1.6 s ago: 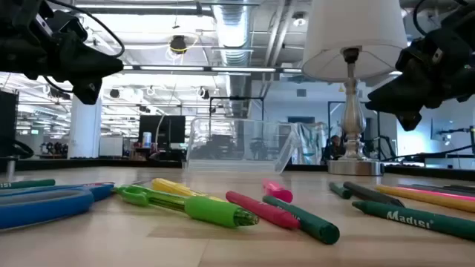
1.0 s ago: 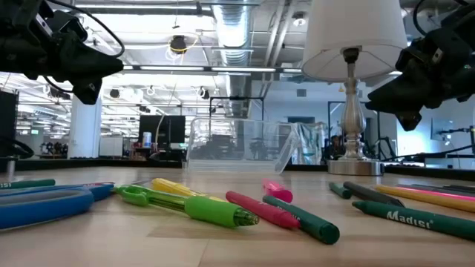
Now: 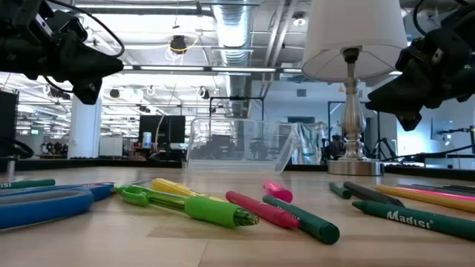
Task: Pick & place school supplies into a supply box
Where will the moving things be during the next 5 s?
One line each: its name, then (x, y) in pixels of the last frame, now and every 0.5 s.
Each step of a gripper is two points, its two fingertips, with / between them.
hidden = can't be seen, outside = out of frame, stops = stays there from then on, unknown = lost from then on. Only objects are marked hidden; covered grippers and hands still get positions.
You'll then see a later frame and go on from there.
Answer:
robot's left gripper: (122, 67)/(121, 66) (122, 67)/(121, 66) (122, 67)/(121, 65) (123, 68)/(123, 66) (128, 61)/(127, 59) (129, 64)/(129, 61) (113, 30)/(112, 27) (121, 62)/(120, 59) (120, 78)/(119, 75) (116, 97)/(115, 94) (116, 97)/(116, 95)
robot's right gripper: (368, 101)/(366, 108) (368, 101)/(366, 108) (368, 101)/(366, 108) (368, 101)/(366, 108) (365, 90)/(364, 100) (358, 79)/(359, 90) (362, 37)/(359, 49) outside (379, 45)/(384, 58) outside outside

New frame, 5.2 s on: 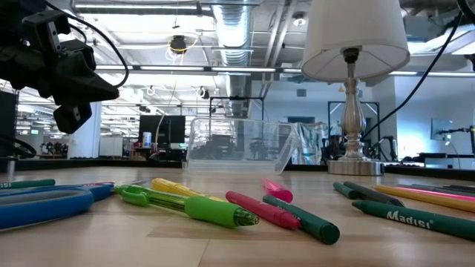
teal pen: hidden hidden hidden hidden hidden (298, 81) (248, 78) (241, 105) (250, 125) (254, 137) (259, 149)
clear plastic supply box: (241, 146) (241, 146) (241, 146) (241, 146) (241, 146) (241, 146) (241, 146) (241, 146) (242, 148) (245, 151) (247, 155)
robot's left gripper: (116, 97)/(116, 95) (119, 97)/(119, 95) (119, 97)/(119, 95) (120, 97)/(120, 95) (121, 97)/(120, 95) (120, 98)/(120, 95) (122, 98)/(122, 95) (123, 98)/(123, 96) (124, 99)/(124, 96) (122, 113)/(122, 111) (122, 115)/(122, 113)
robot's right gripper: outside outside outside outside (399, 111)/(401, 113) (285, 80)/(286, 81) (243, 70)/(243, 71) (232, 103)/(232, 103) (248, 127)/(248, 127) (250, 145)/(250, 146) (249, 149)/(250, 150)

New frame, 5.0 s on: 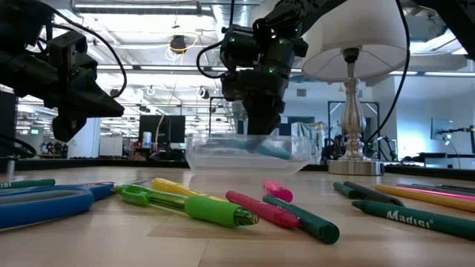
teal pen: (259, 149) (252, 157) (244, 165) stops
robot's left gripper: (122, 115)/(122, 113) (122, 115)/(122, 113) (122, 115)/(122, 113) (122, 115)/(122, 113) (121, 115)/(121, 113) (101, 90)/(100, 88) (75, 74)/(75, 74) (48, 84)/(48, 84) (31, 169)/(31, 169) outside outside/(2, 160)
robot's right gripper: (249, 149)/(250, 150) (241, 145)/(245, 149) (218, 132)/(223, 136) (215, 127)/(218, 130) (213, 85)/(216, 90) (249, 47)/(251, 53) (315, 46)/(317, 53) (347, 43)/(348, 50) (373, 44)/(371, 51) (380, 33)/(377, 41) (380, 33)/(377, 41)

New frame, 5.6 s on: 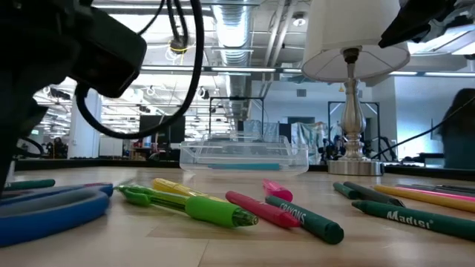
blue-handled scissors: (59, 208) (33, 201) (16, 198) (10, 195) (11, 194) (15, 196) (19, 193) (25, 192) (32, 193) (42, 192) (51, 192)

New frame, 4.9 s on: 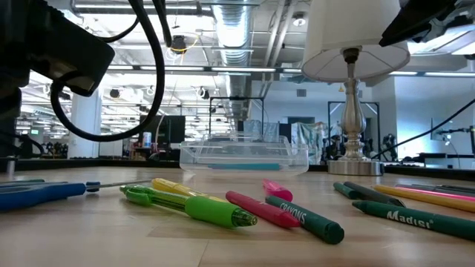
blue-handled scissors: (50, 192) (51, 192) (52, 192) (66, 177) (96, 149) (169, 100) (215, 115) (242, 118) (244, 120) (236, 129) (231, 136)
robot's left gripper: outside outside outside outside (46, 159)/(45, 157) (139, 102)/(137, 104) (191, 118)/(189, 120) (216, 125)/(214, 125) (216, 127)/(214, 127) (210, 137)/(208, 137) (207, 142)/(205, 142)
robot's right gripper: (384, 37)/(381, 44) (383, 36)/(380, 43) (383, 35)/(380, 42) (382, 35)/(380, 42) (382, 35)/(379, 42) (382, 34)/(380, 42) (374, 41)/(374, 49) (358, 48)/(359, 55) stops

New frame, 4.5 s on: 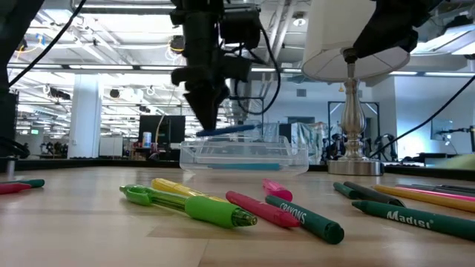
blue-handled scissors: (236, 129) (231, 136) (229, 142) (226, 148) (226, 151) (227, 165) stops
robot's left gripper: (210, 137)/(208, 137) (207, 142)/(205, 142) (211, 141)/(209, 141) (202, 152)/(199, 153) (202, 154)/(199, 155) (215, 142)/(212, 143) (239, 93)/(238, 88) (236, 98)/(235, 95) (243, 95)/(242, 92) stops
robot's right gripper: (355, 48)/(357, 55) (354, 49)/(356, 55) (354, 49)/(356, 56) (352, 49)/(355, 55) (352, 49)/(355, 55) (355, 49)/(358, 57) (391, 82)/(398, 91) (460, 125)/outside outside outside outside

